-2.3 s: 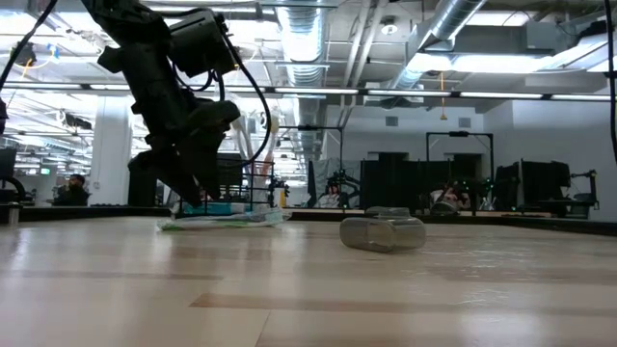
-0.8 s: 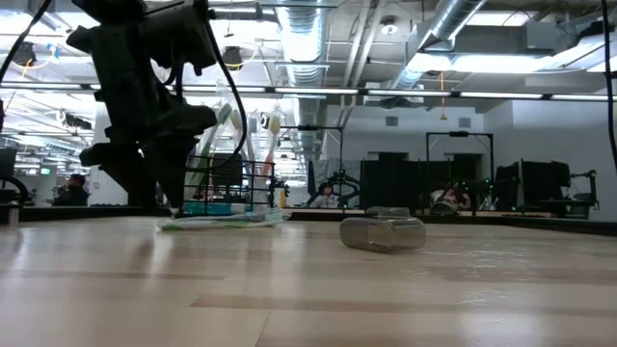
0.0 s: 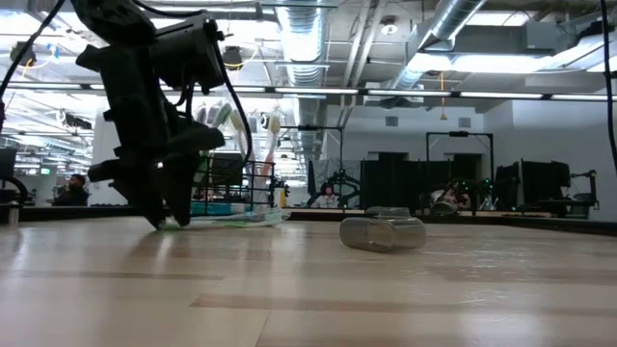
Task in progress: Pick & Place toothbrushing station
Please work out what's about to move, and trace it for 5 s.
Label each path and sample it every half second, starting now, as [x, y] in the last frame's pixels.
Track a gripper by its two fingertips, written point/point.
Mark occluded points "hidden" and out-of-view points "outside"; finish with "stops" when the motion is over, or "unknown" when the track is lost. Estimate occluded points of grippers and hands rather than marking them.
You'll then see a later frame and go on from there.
green toothbrush in clear wrapper: [222, 221] [233, 220] [258, 180] hidden hidden hidden hidden hidden hidden hidden hidden
robot's left gripper: [161, 234]/[182, 231] [172, 241]/[175, 240] [222, 194]/[222, 194] [264, 70]/[264, 70] outside outside outside outside outside outside outside

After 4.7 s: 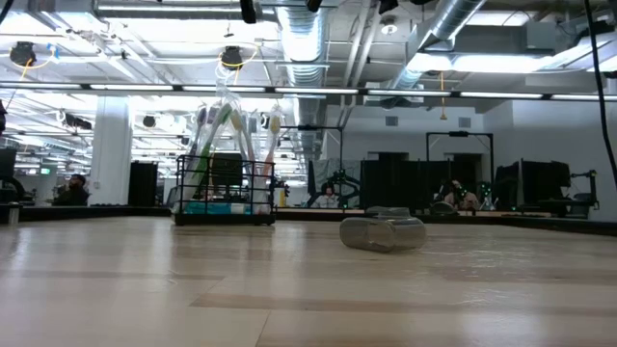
robot's left gripper: outside outside [281, 6]/outside outside outside outside outside outside outside outside outside

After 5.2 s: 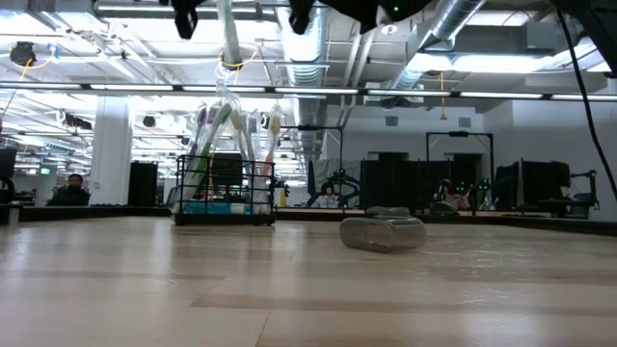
green toothbrush in clear wrapper: [228, 21] [213, 104] [206, 98] [196, 115] [196, 137] [194, 153] [194, 158] stops
robot's left gripper: outside [222, 57]/[222, 57] [210, 52]/[210, 52] [208, 61]/[208, 61] [208, 92]/[208, 92] [204, 119]/[204, 118] [205, 122]/[205, 113] [204, 90]/[203, 74] outside outside outside

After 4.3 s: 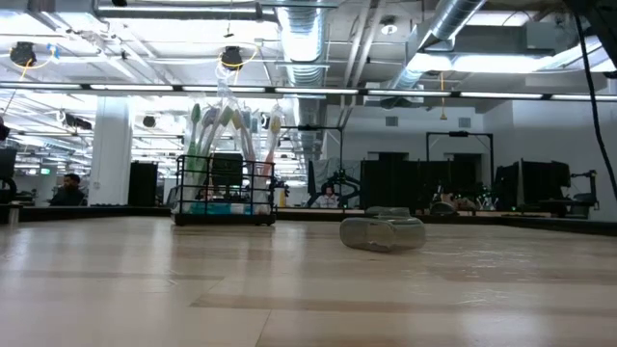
robot's left gripper: outside outside outside outside outside [167, 77]/[164, 55] [174, 100]/[172, 82] [174, 106]/[172, 88] [175, 122]/[177, 105] stops
robot's right gripper: outside outside outside outside outside [534, 6]/[496, 38] [552, 43]/[508, 73] [548, 76]/[504, 100] [531, 91]/[496, 120] [492, 116]/[476, 139] [491, 116]/[475, 136]

